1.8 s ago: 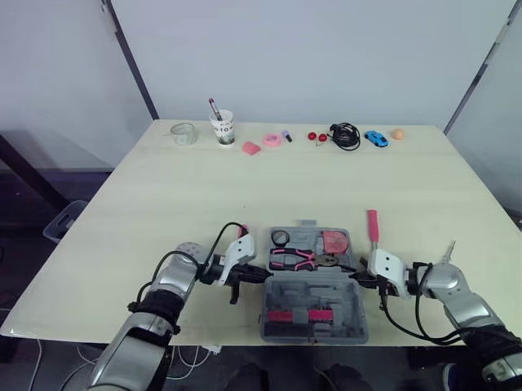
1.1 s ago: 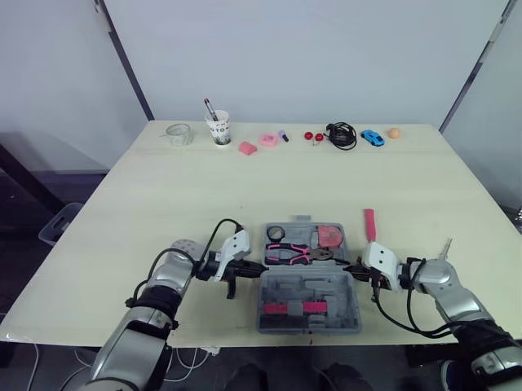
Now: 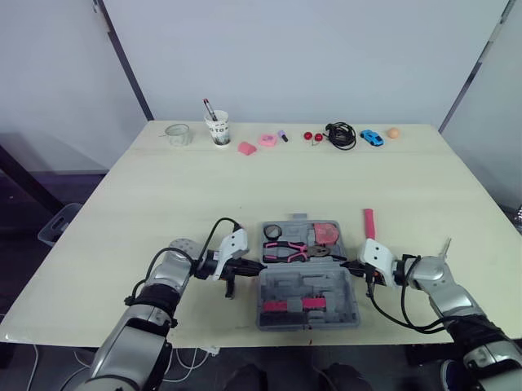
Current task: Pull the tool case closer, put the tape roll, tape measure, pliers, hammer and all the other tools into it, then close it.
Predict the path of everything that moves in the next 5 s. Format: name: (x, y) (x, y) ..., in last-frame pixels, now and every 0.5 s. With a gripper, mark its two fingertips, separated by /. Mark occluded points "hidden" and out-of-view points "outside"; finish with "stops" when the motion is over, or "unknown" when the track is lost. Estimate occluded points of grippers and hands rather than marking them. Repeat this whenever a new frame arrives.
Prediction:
left gripper: (268, 266)/(266, 268) (267, 266)/(265, 268) (267, 266)/(265, 268) (267, 266)/(265, 268) (267, 266)/(265, 268) (267, 266)/(265, 267) (239, 252)/(239, 253) (198, 267)/(208, 274) (148, 302)/(175, 318) (157, 277)/(184, 295) (201, 253)/(219, 284)
right gripper: (339, 266)/(341, 264) (339, 266)/(341, 264) (339, 266)/(341, 265) (339, 266)/(341, 265) (340, 266)/(342, 265) (347, 269)/(348, 267) (378, 260)/(380, 258) (413, 277)/(425, 271) (450, 311)/(480, 298) (448, 300)/(477, 286) (435, 268)/(466, 261)

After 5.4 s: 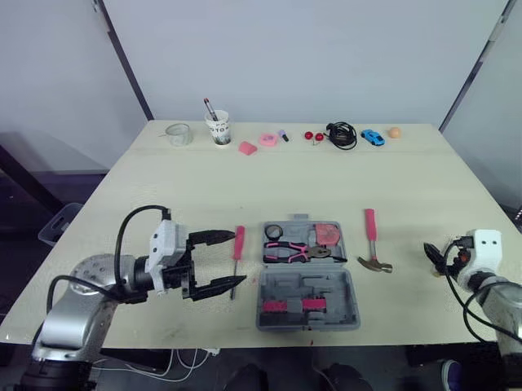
clear tester screwdriver: (441, 259) (441, 259) (437, 260) (424, 272) (410, 284) (408, 287) (408, 288) (408, 287) (407, 286) (407, 284) (408, 279)
left gripper: (237, 235)/(247, 276) (262, 228)/(264, 275) (263, 231)/(264, 280) (265, 235)/(264, 286) (267, 239)/(264, 292) (261, 243)/(258, 296) (256, 244)/(253, 295) (255, 246)/(252, 297) (255, 250)/(252, 303) (255, 253)/(251, 308) (258, 252)/(254, 307)
right gripper: (424, 243)/(457, 240) (425, 252)/(453, 252) (432, 262)/(441, 261) (414, 270)/(431, 268) (395, 278)/(421, 276) (407, 277)/(439, 270) (409, 282)/(429, 260) (404, 286)/(415, 262) (404, 286)/(415, 272) (404, 286)/(414, 282) (404, 280)/(412, 275)

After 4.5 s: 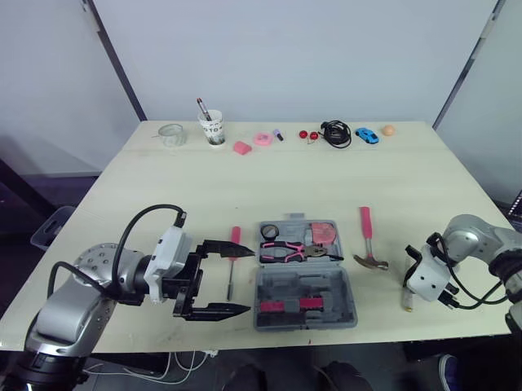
clear tester screwdriver: (407, 284) (408, 279) (410, 273) (406, 273) (400, 274) (411, 270) (411, 270) (413, 265) (376, 250) (314, 260) (306, 275)
left gripper: (255, 253)/(251, 308) (258, 252)/(254, 307) (261, 251)/(256, 306) (265, 251)/(260, 306) (269, 250)/(264, 305) (268, 251)/(263, 305) (268, 250)/(263, 305) (267, 249)/(261, 304) (253, 247)/(249, 296) (228, 255)/(225, 303) (218, 253)/(215, 296)
right gripper: (404, 286)/(414, 282) (404, 280)/(412, 275) (404, 274)/(410, 269) (400, 270)/(405, 265) (394, 267)/(399, 262) (398, 271)/(424, 263) (403, 268)/(417, 264) (406, 263)/(413, 259) (369, 253)/(374, 247) (313, 266)/(315, 257) (303, 279)/(303, 271)

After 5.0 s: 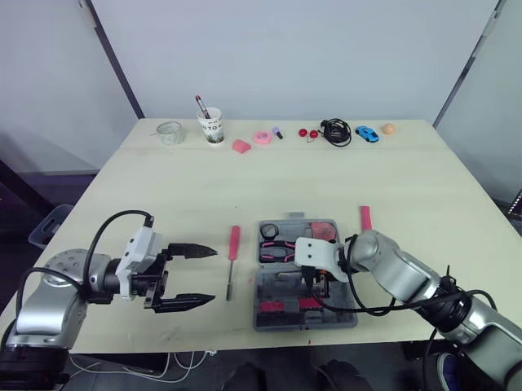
clear tester screwdriver: (306, 275) (299, 275) (291, 276) stops
left gripper: (218, 253)/(215, 296) (217, 256)/(215, 300) (217, 259)/(214, 303) (218, 261)/(216, 305) (219, 261)/(217, 306) (219, 264)/(218, 308) (217, 260)/(220, 301) (198, 266)/(208, 300) (174, 275)/(191, 302) (150, 284)/(174, 304) (181, 267)/(199, 296)
right gripper: (303, 279)/(303, 271) (294, 280)/(294, 272) (285, 281)/(285, 272) (281, 272)/(282, 266) (281, 268)/(283, 265) (286, 270)/(288, 267) (298, 259)/(299, 255) (337, 269)/(346, 263) (383, 286)/(401, 277) (429, 302)/(456, 290) (402, 266)/(431, 255)

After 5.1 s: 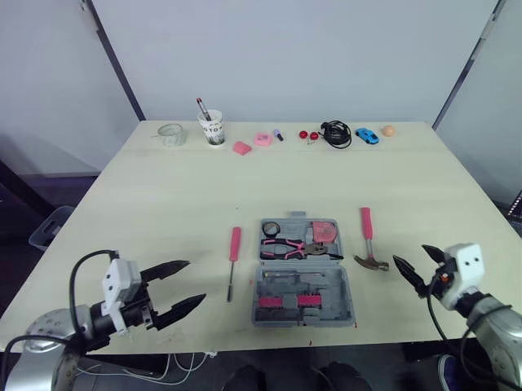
pink-handled hammer: (368, 239) (368, 239) (367, 239) (364, 239) (377, 238) (363, 242) (317, 274) (304, 283) (302, 285) stops
left gripper: (190, 262)/(206, 294) (228, 241)/(237, 281) (245, 232)/(252, 276) (246, 226)/(254, 270) (243, 225)/(252, 267) (234, 232)/(239, 278) (226, 242)/(225, 289) (218, 249)/(215, 295) (216, 251)/(212, 296) (221, 252)/(217, 296) (223, 252)/(220, 297)
right gripper: (393, 256)/(422, 245) (369, 234)/(398, 229) (354, 241)/(378, 239) (360, 243)/(369, 240) (373, 242)/(382, 239) (366, 249)/(371, 244) (325, 279)/(328, 272) (312, 286)/(313, 278) (308, 289)/(309, 279) (304, 293)/(305, 279) (288, 273)/(289, 268)

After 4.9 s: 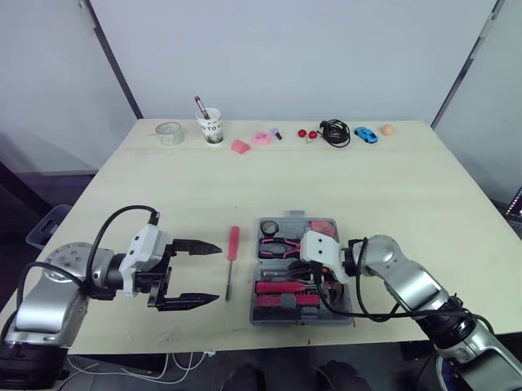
pink-handled screwdriver: (232, 260) (232, 260) (233, 260) (235, 260) (235, 260) (235, 260) (235, 260) (235, 260) (232, 261) (219, 270) (209, 291)
left gripper: (223, 251)/(219, 296) (223, 254)/(220, 300) (209, 249)/(218, 285) (193, 242)/(214, 266) (151, 283)/(179, 296) (157, 271)/(187, 283) (196, 254)/(228, 256) (219, 250)/(248, 249) (230, 254)/(240, 254) (217, 263)/(226, 263) (207, 283)/(216, 283)
right gripper: (288, 271)/(289, 266) (290, 282)/(291, 278) (334, 269)/(337, 264) (389, 249)/(394, 244) (424, 296)/(454, 285) (415, 288)/(441, 273) (376, 283)/(393, 253) (360, 277)/(372, 242) (357, 278)/(369, 242) (353, 289)/(363, 251) (352, 310)/(352, 262)

